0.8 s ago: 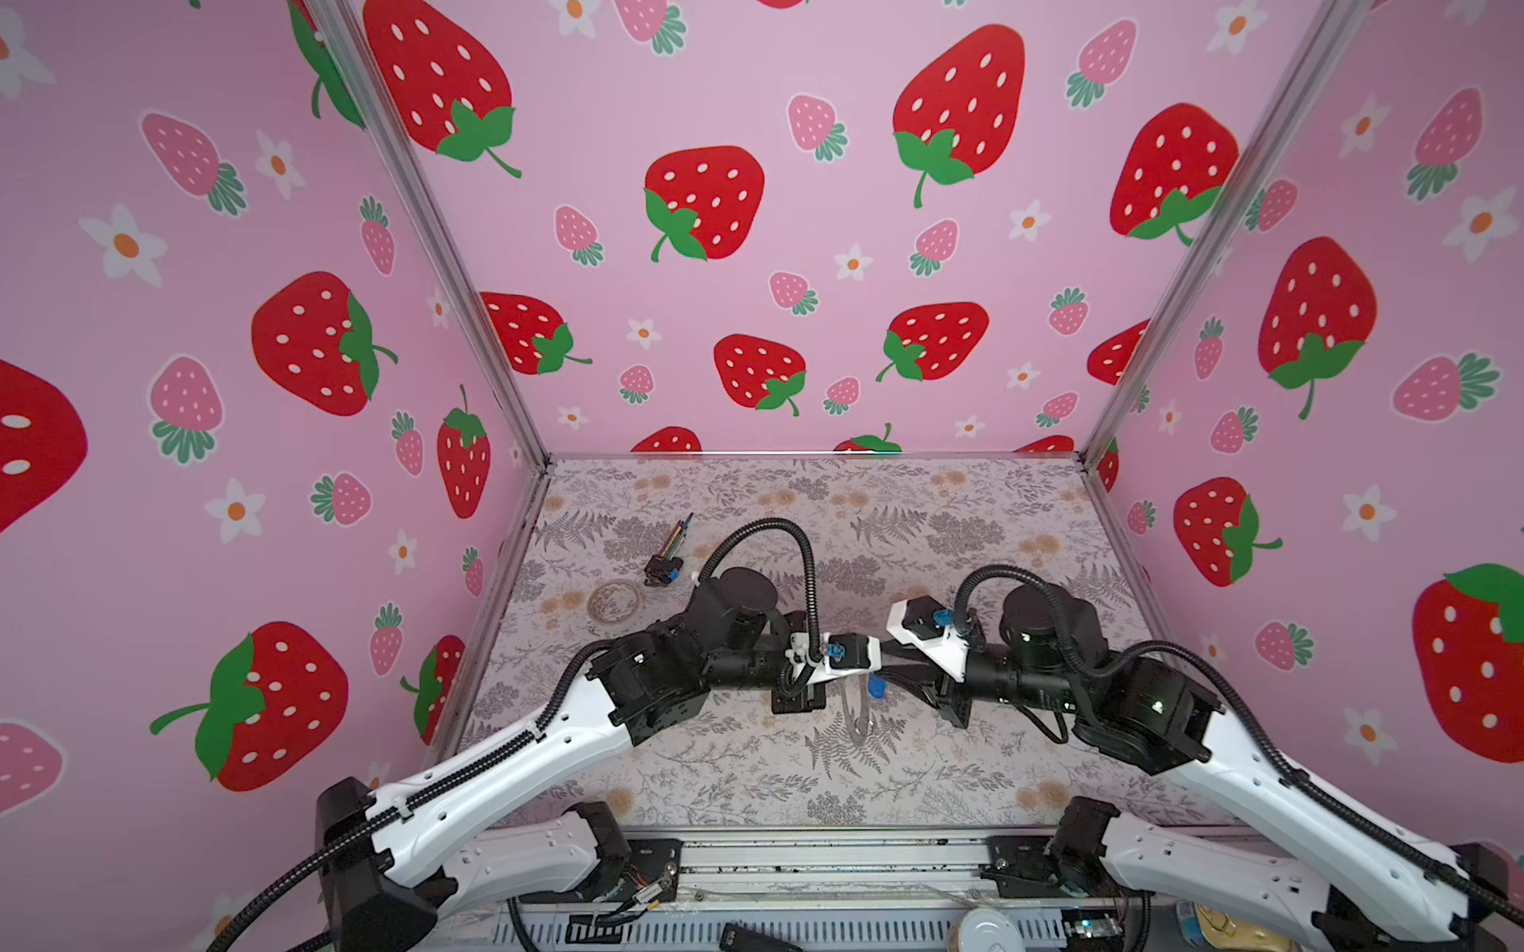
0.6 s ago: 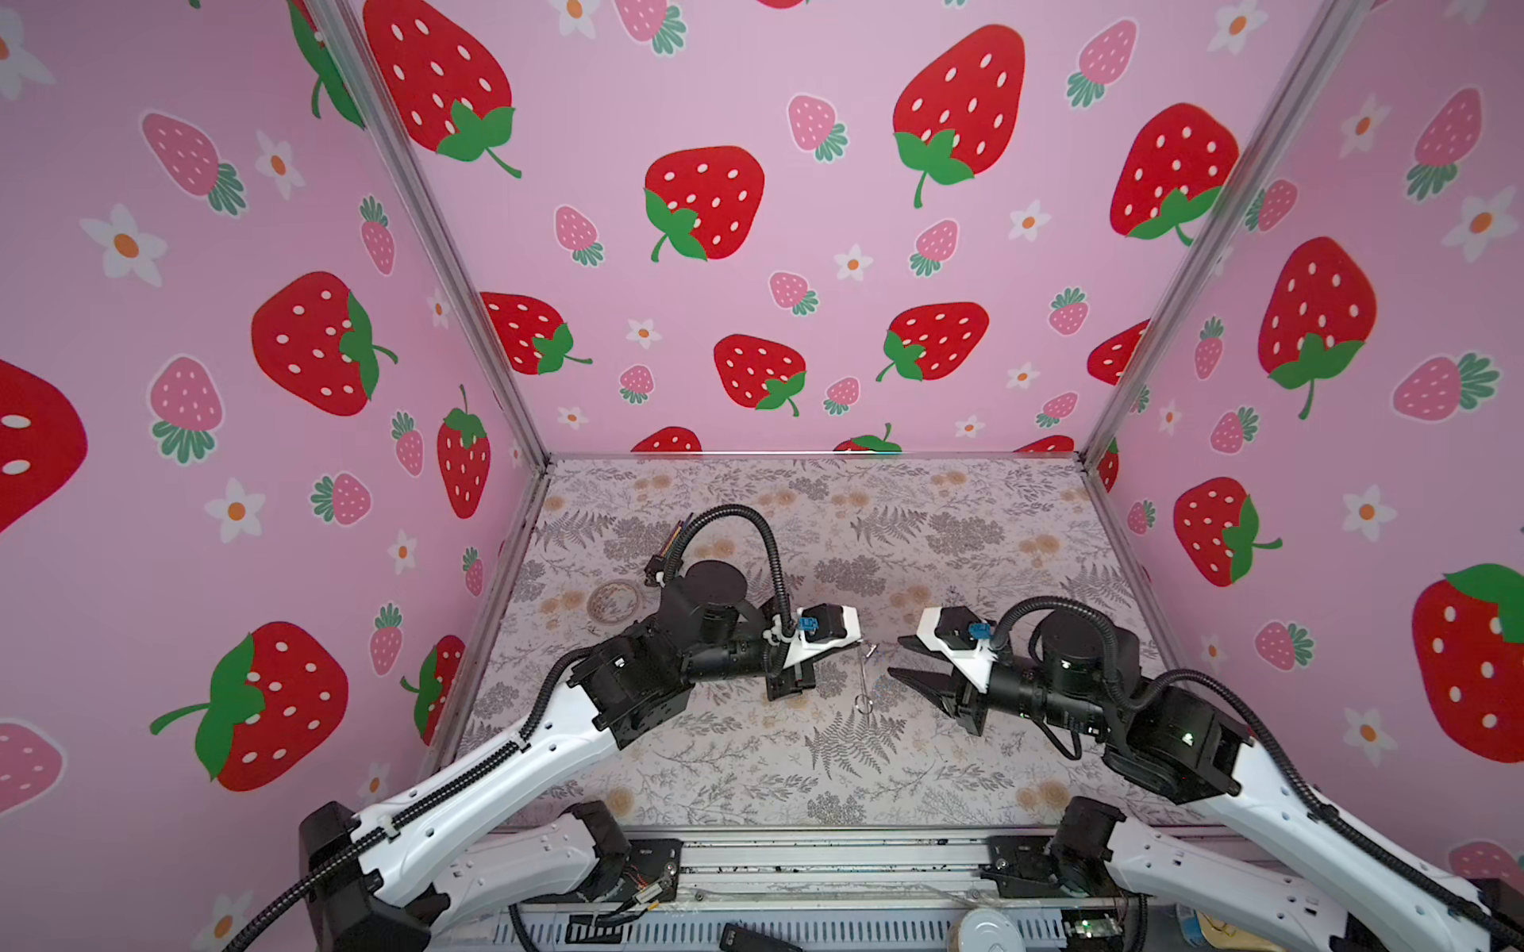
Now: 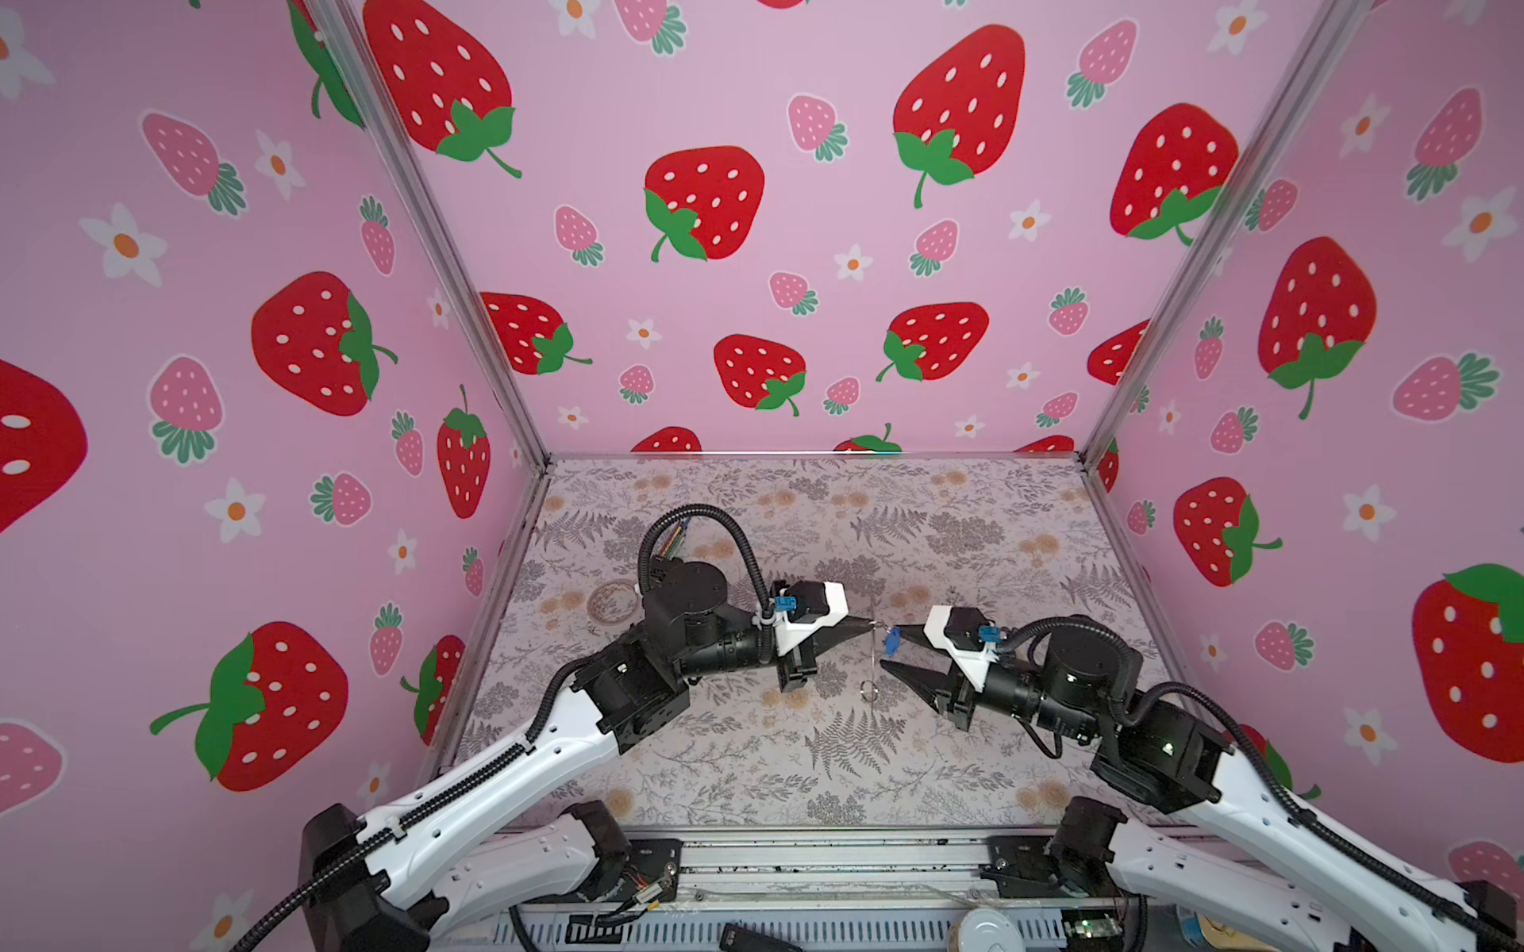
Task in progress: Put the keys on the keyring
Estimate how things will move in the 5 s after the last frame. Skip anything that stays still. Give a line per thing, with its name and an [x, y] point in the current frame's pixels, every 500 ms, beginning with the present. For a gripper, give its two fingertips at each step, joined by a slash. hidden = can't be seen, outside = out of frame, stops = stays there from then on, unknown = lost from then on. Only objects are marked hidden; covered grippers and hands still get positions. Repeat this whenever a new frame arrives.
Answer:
large flat metal keyring: [872, 669] [869, 669] [860, 675] [841, 671] [862, 685] [867, 676] [824, 654] [766, 592] [742, 575] [745, 649] [765, 661]
blue-headed key: [891, 640] [893, 645] [891, 649] [874, 650] [883, 650] [883, 643] [841, 631] [796, 579] [762, 558] hidden [831, 671]
robot's left gripper: [870, 625]/[871, 627] [874, 628]/[874, 629] [874, 632]/[874, 633] [871, 631]/[871, 633] [869, 646]/[869, 648] [861, 649]/[862, 651] [774, 600]/[794, 630] [688, 580]/[727, 602] [677, 575]/[717, 593] [677, 574]/[717, 591] [689, 579]/[727, 597]
robot's right gripper: [882, 661]/[893, 632] [880, 665]/[888, 642] [880, 654]/[881, 653] [867, 652]/[867, 650] [881, 650]/[882, 648] [884, 645]/[885, 643] [837, 638]/[838, 636] [786, 584]/[787, 583] [750, 546]/[750, 545] [792, 657]/[792, 656] [831, 678]/[831, 675]

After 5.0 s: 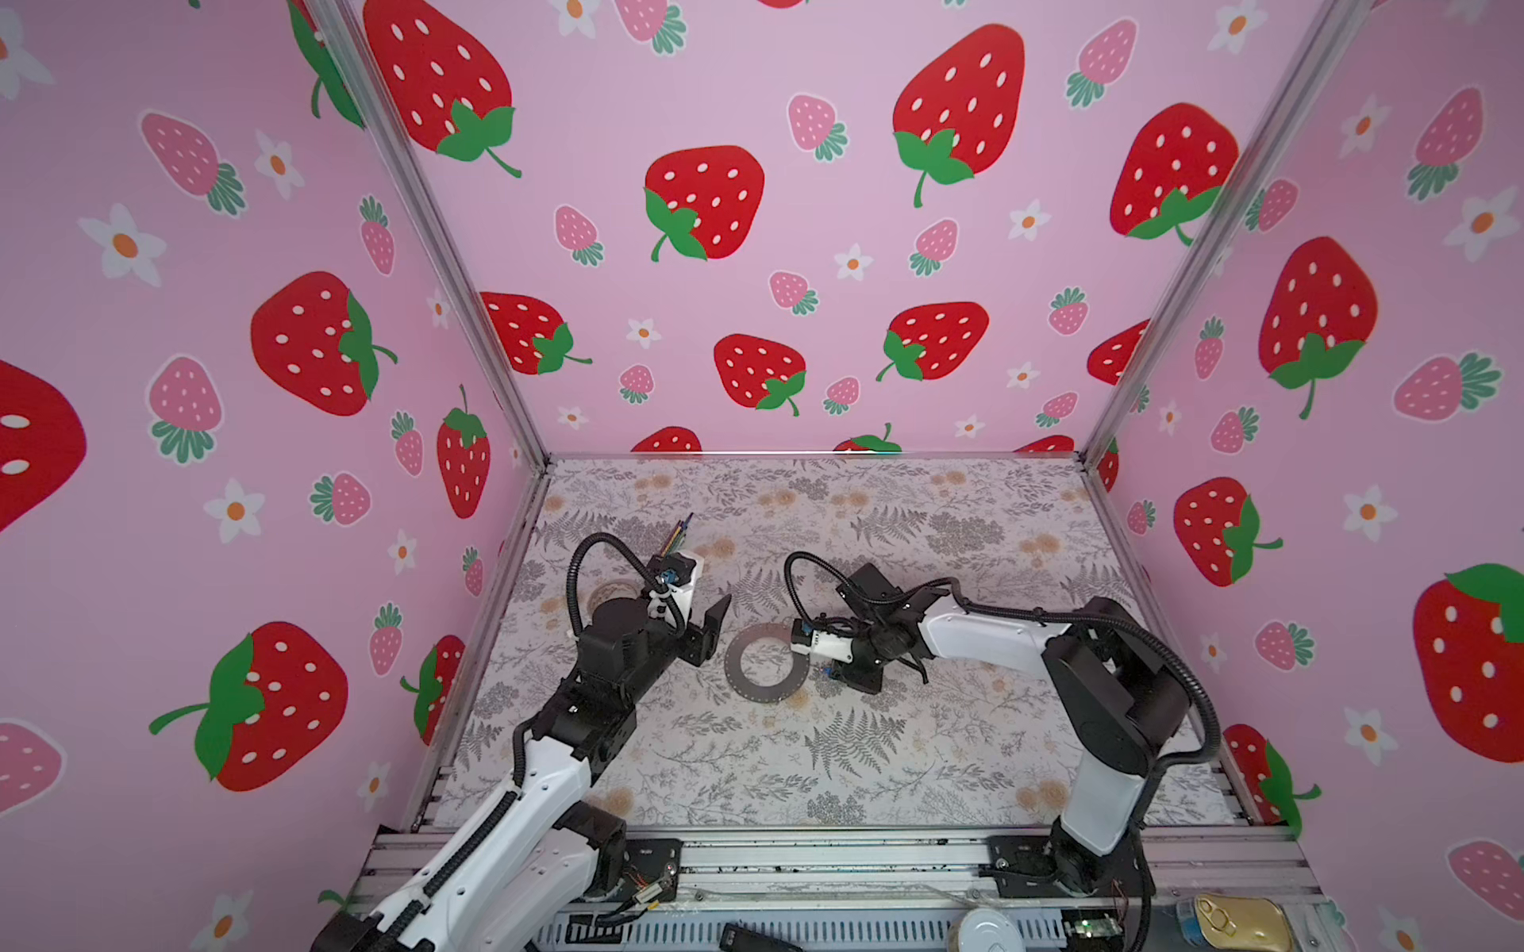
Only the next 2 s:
robot's left gripper: [689, 579]/[727, 597] [672, 587]/[714, 601] [634, 598]/[673, 601] [620, 585]/[661, 585] [614, 588]/[668, 586]
robot's right gripper: [832, 677]/[833, 674] [872, 676]/[896, 633] [991, 614]/[1050, 606] [983, 590]/[1040, 582] [986, 581]/[1043, 575]

